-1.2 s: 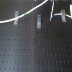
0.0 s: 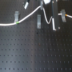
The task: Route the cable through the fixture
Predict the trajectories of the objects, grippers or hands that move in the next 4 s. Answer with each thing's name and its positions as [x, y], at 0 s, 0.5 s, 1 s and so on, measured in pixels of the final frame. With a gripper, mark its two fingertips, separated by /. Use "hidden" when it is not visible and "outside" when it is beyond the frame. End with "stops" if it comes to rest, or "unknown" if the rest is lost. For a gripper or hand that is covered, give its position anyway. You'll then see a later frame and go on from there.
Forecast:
white cable with colored bands: [35, 10] [36, 11] [36, 10] [35, 11] [35, 12] [35, 13] [35, 14] [36, 16] [36, 20]
robot gripper: [42, 10]/[42, 8] [41, 12]/[40, 10] [38, 12]/[38, 11] [37, 13]/[36, 12] [35, 14]/[35, 13] [35, 16]/[35, 14] [35, 17]/[35, 15] [33, 18]/[33, 16] [33, 22]/[32, 20]

